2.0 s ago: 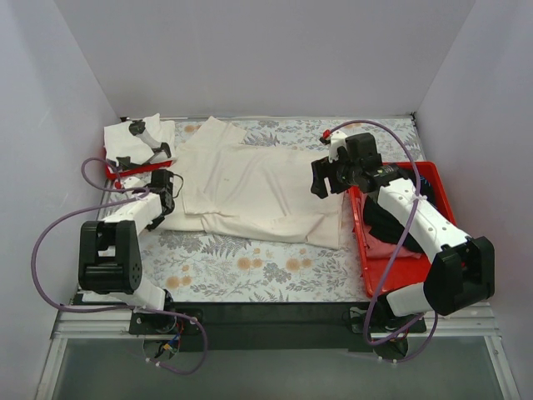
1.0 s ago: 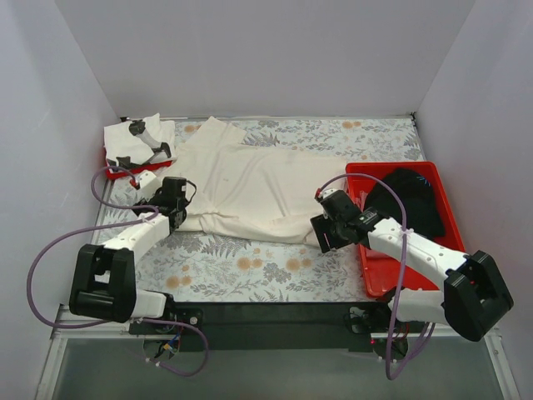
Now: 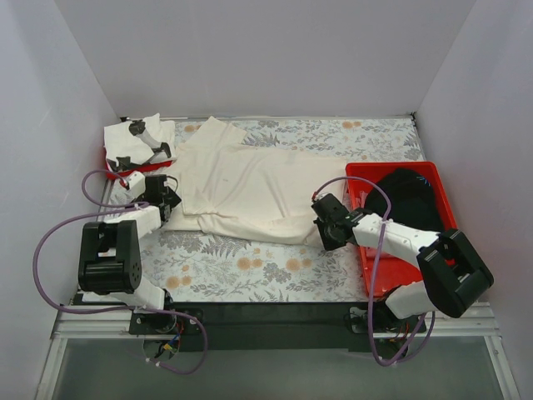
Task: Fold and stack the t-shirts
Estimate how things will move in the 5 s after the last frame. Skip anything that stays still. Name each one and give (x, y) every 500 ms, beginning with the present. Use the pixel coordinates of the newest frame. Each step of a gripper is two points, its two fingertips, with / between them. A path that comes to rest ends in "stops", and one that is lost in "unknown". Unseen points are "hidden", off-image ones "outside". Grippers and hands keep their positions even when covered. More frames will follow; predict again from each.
robot's left gripper: (149, 219)/(168, 201) (142, 216)/(160, 197) (147, 205)/(166, 186) (172, 217)/(192, 200) (180, 215)/(194, 204) (187, 212)/(189, 210) (195, 198)/(198, 196) (208, 182)/(212, 180) (217, 179)/(234, 173) (196, 178)/(219, 167) (178, 210)/(201, 198)
robot's right gripper: (328, 245)/(331, 245) (337, 249)/(339, 248) (319, 237)/(339, 230) (306, 218)/(325, 211) (305, 217)/(324, 210) (308, 220)/(327, 212) (311, 219)/(330, 212) stops

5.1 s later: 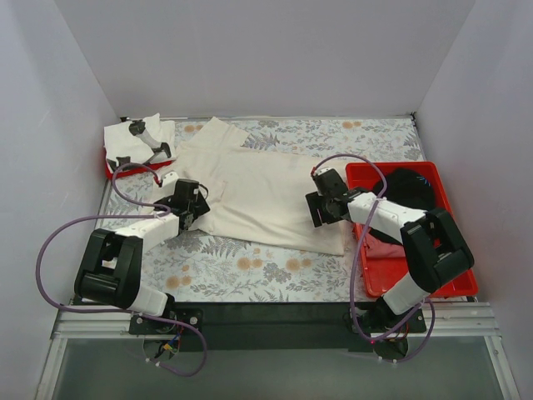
robot's left gripper: (175, 219)/(198, 207) (175, 224)/(197, 211) (175, 224)/(197, 211) (175, 225)/(198, 211) (172, 225)/(195, 211) (172, 226)/(195, 212) (171, 226)/(195, 211) (172, 226)/(195, 211) (173, 212)/(197, 198) (188, 208)/(211, 196) (186, 226)/(208, 211)
robot's right gripper: (318, 221)/(337, 215) (328, 219)/(335, 217) (337, 214)/(340, 214) (342, 215)/(346, 214) (310, 219)/(327, 212) (297, 237)/(313, 230) (303, 240)/(319, 233) (308, 238)/(326, 232) (309, 238)/(327, 230) (292, 222)/(308, 215) (288, 229)/(303, 222)

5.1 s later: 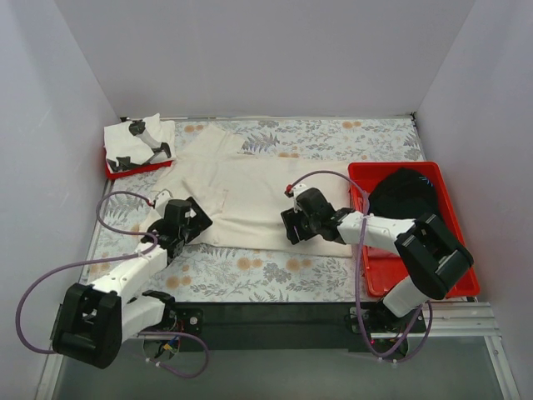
cream t-shirt: (252, 200) (252, 202) (252, 204) (252, 205) (252, 207) (250, 217) (249, 221) stops
robot's left gripper: (185, 234)/(207, 218) (183, 217)/(205, 201) (177, 210)/(198, 193) (173, 219)/(193, 201) (174, 223)/(193, 204) (174, 236)/(191, 214) (169, 247)/(186, 224) (169, 238)/(187, 215) (183, 161)/(205, 145) (195, 144)/(216, 137) (198, 142)/(212, 139)
robot's right gripper: (288, 237)/(302, 229) (287, 241)/(301, 232) (276, 218)/(291, 210) (279, 223)/(294, 215) (281, 226)/(295, 219) (282, 237)/(296, 229) (276, 246)/(290, 237) (275, 246)/(290, 237) (284, 234)/(300, 224) (291, 219)/(309, 210) (296, 224)/(315, 214)

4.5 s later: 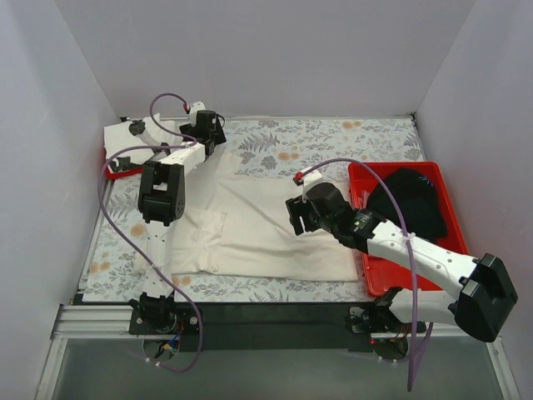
robot's left gripper: (195, 144)/(216, 137) (198, 142)/(212, 139) (202, 143)/(206, 142) (201, 145)/(203, 144) (180, 137)/(182, 136) (179, 138)/(181, 137) (179, 138)/(181, 137) (173, 140)/(175, 139) (170, 140)/(172, 140) (171, 141)/(173, 140) (172, 136)/(174, 136)
robot's right gripper: (291, 219)/(309, 210) (296, 224)/(315, 214) (298, 225)/(317, 217) (300, 224)/(320, 215) (307, 205)/(327, 199) (308, 175)/(327, 170) (323, 174)/(340, 170) (323, 174)/(341, 170) (322, 172)/(336, 169) (320, 172)/(332, 170) (322, 174)/(327, 174)

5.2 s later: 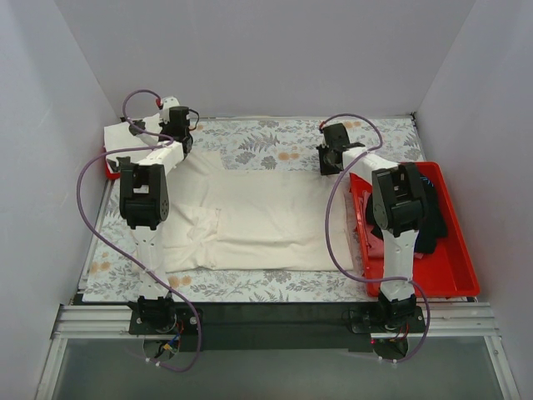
cream t-shirt: (246, 217) (244, 223) (243, 228) (245, 234) (248, 237) stops
robot's left gripper: (172, 138)/(175, 137) (169, 150)/(171, 149) (162, 163)/(165, 162) (149, 181)/(151, 179) (142, 199)/(144, 197) (142, 215)/(144, 213) (129, 225)/(142, 205) (149, 222)/(167, 204) (153, 211)/(172, 192) (147, 209)/(164, 190) (149, 208)/(166, 189)
robot's right gripper: (323, 174)/(325, 174) (328, 200)/(331, 199) (328, 202)/(331, 202) (330, 210)/(333, 210) (332, 216)/(334, 215) (333, 226)/(336, 225) (327, 233)/(340, 228) (308, 232)/(322, 226) (244, 225)/(254, 216) (207, 218)/(216, 210) (200, 219)/(207, 213)

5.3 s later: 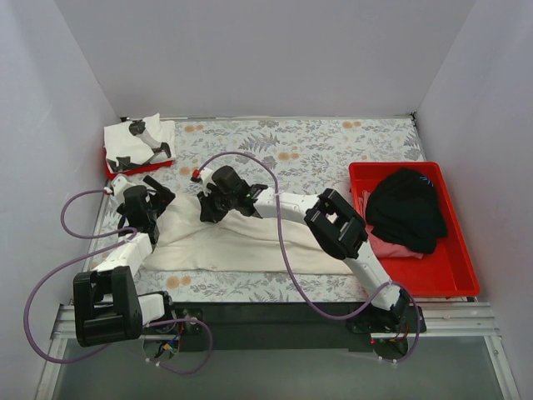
cream t-shirt: (245, 238) (245, 238) (245, 238) (245, 238) (245, 237) (247, 234) (253, 229) (263, 227) (271, 224) (277, 221) (277, 219)
robot's left gripper: (149, 208)/(167, 189) (149, 208)/(167, 189) (150, 208)/(167, 189) (155, 216)/(173, 198) (172, 217)/(187, 199) (179, 215)/(192, 197) (194, 193)/(209, 177) (211, 162)/(228, 150) (250, 149)/(269, 143) (264, 141)/(284, 141) (240, 153)/(263, 148)
robot's right gripper: (200, 220)/(201, 218) (202, 236)/(203, 234) (214, 256)/(217, 248) (222, 237)/(228, 226) (268, 223)/(277, 216) (282, 216)/(293, 212) (286, 224)/(297, 220) (285, 242)/(296, 237) (284, 251)/(296, 245) (285, 247)/(299, 239) (290, 251)/(305, 242)

